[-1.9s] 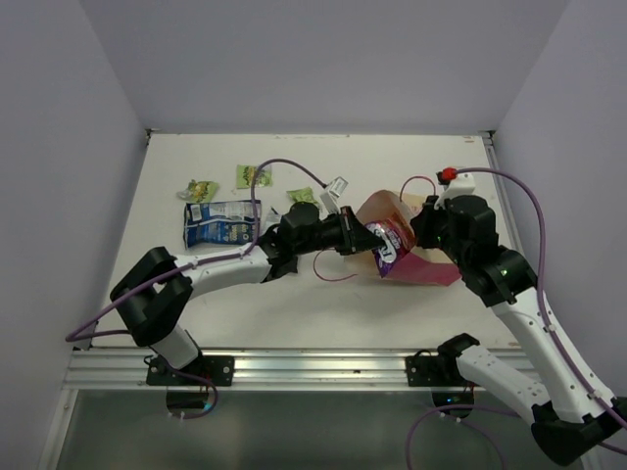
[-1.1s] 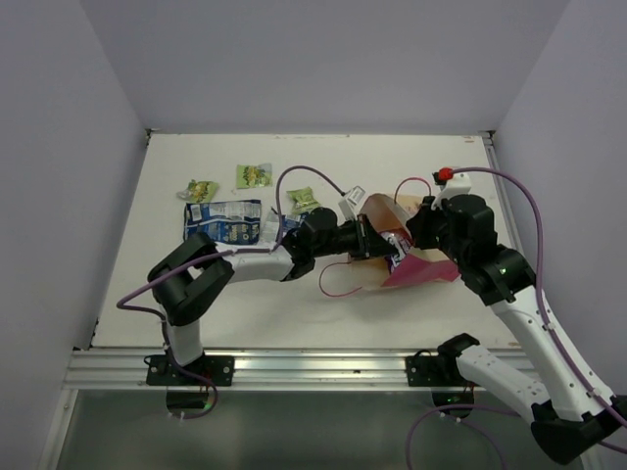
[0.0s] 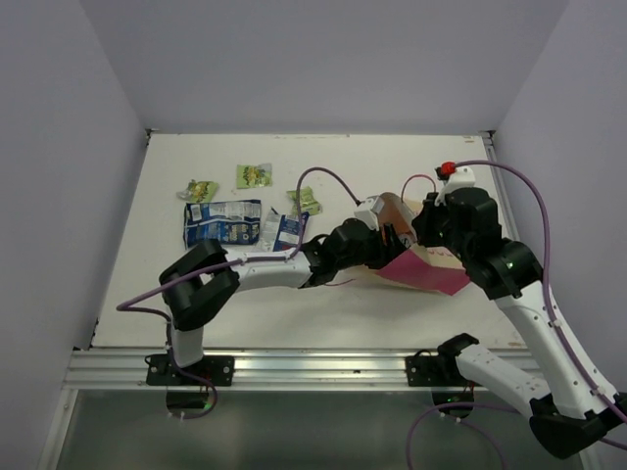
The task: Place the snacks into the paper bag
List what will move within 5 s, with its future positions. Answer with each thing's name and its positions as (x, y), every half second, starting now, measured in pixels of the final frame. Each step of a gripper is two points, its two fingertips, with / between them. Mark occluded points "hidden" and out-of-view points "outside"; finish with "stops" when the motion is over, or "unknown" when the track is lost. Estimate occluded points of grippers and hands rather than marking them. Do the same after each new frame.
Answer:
pink paper bag: (411, 247) (405, 245) (399, 247) (398, 249) (391, 236) (387, 237) (388, 236) (388, 236) (387, 239) stops
orange snack packet: hidden (386, 246) (382, 246) (379, 247) (377, 245) (371, 247) (375, 247) stops
robot's left gripper: (398, 256)/(413, 257) (352, 225)/(379, 231) (314, 227)/(341, 231) (336, 252)/(341, 253) (355, 218)/(355, 218) (356, 215)/(356, 215) (349, 211)/(351, 212) (333, 212)/(352, 214) (307, 190)/(338, 191) (275, 212)/(308, 210) (257, 240)/(289, 240)
robot's right gripper: (415, 220)/(415, 220) (422, 223)/(422, 223) (411, 228)/(411, 228) (406, 230)/(406, 230) (420, 218)/(420, 218) (424, 217)/(424, 217) (423, 208)/(423, 208) (423, 211)/(423, 211) (423, 207)/(423, 207) stops

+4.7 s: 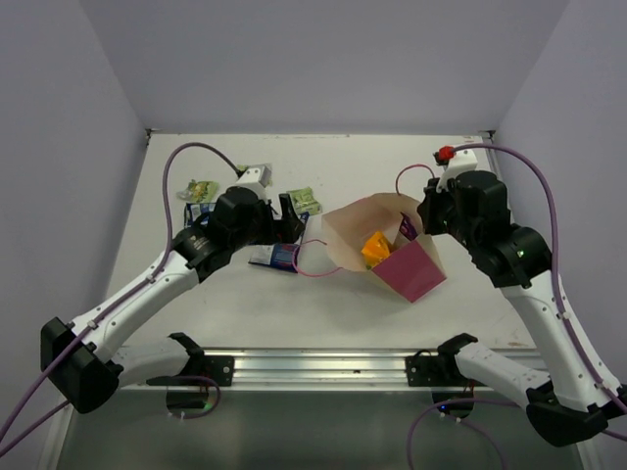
blue and white snack packet: (280, 242) (280, 242) (280, 242) (280, 242) (280, 242) (282, 240) (287, 235) (289, 234) (282, 223) (269, 194) (292, 175)
robot's left gripper: (270, 226)/(302, 226) (255, 245)/(286, 243) (254, 243)/(282, 239) (251, 237)/(278, 232) (245, 271)/(266, 253) (269, 266)/(283, 246) (273, 258)/(280, 247) (271, 255)/(271, 255) (265, 232)/(265, 232) (267, 188)/(267, 188) (275, 172)/(275, 172)

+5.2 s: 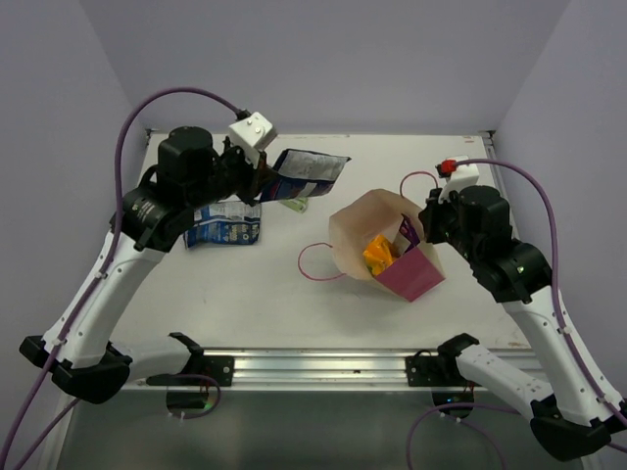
blue and white snack packet: (302, 175) (314, 200) (325, 204) (337, 212) (348, 198) (356, 191) (365, 192) (371, 206) (356, 219) (349, 233) (349, 233)
robot's left gripper: (277, 173)/(277, 173) (284, 191)/(284, 191) (302, 201)/(302, 201) (314, 203)/(314, 203) (331, 187)/(331, 187) (337, 177)/(337, 177) (351, 172)/(351, 172) (365, 186)/(365, 186) (346, 217)/(347, 218) (347, 226)/(351, 234) (341, 218)/(353, 232)
robot's right gripper: (422, 213)/(422, 213) (421, 213)/(421, 213) (419, 214)/(419, 214) (418, 214)/(418, 214) (410, 212)/(410, 212) (416, 214)/(416, 214) (420, 216)/(420, 216) (408, 219)/(408, 219) stops

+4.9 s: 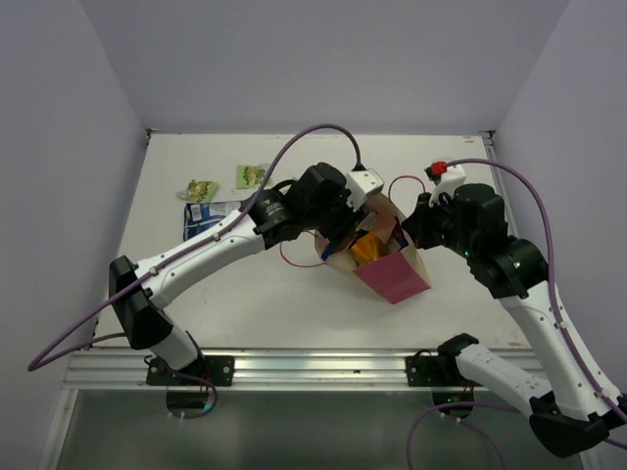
blue and white snack packet: (349, 233) (352, 229) (356, 227) (362, 227) (367, 228) (370, 228) (371, 228) stops
robot's left gripper: (342, 217)/(354, 232) (347, 227)/(351, 232) (351, 210)/(351, 210) (361, 218)/(361, 218) (362, 219)/(362, 219) (374, 219)/(376, 223) (366, 205)/(374, 220) (369, 206)/(374, 215) (368, 223)/(373, 231) (361, 191)/(374, 206) (287, 149)/(318, 162)

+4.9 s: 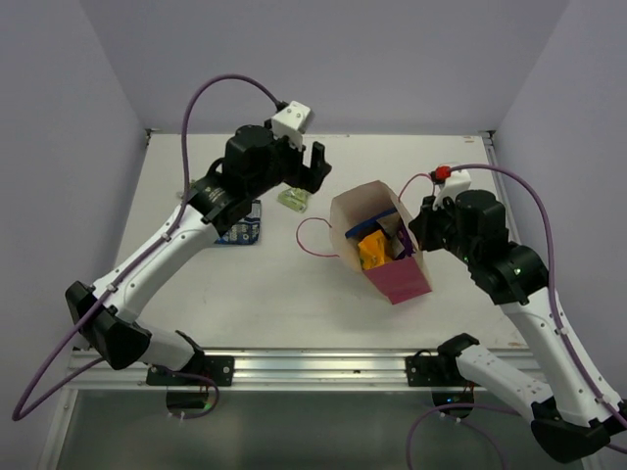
small green snack packet: (296, 195) (296, 195) (296, 195) (296, 195) (298, 194) (295, 193) (288, 172) (307, 162) (344, 186) hidden (376, 205)
robot's left gripper: (301, 151)/(330, 167) (241, 167)/(273, 165) (260, 186)/(284, 182) (275, 191)/(292, 188) (288, 198)/(290, 197) (288, 208)/(288, 208) (280, 182)/(280, 182) (288, 160)/(288, 160) (328, 193)/(328, 193) (349, 209)/(349, 209) (359, 210)/(359, 210)

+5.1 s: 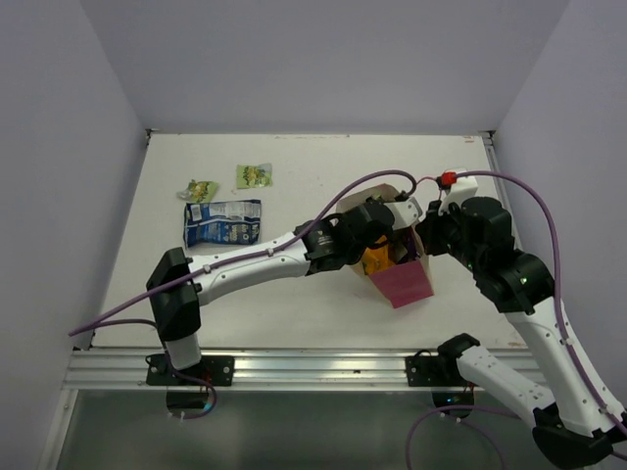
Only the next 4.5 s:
small green snack packet: (376, 205) hidden hidden hidden (377, 219) stops
robot's left gripper: (361, 211)/(361, 211) (366, 214)/(367, 215) (369, 218)/(370, 219) (365, 213)/(371, 221) (351, 175)/(374, 198) (293, 148)/(330, 163) (217, 157)/(253, 155) (202, 170)/(233, 177) (198, 182)/(221, 190) (203, 181)/(220, 187)

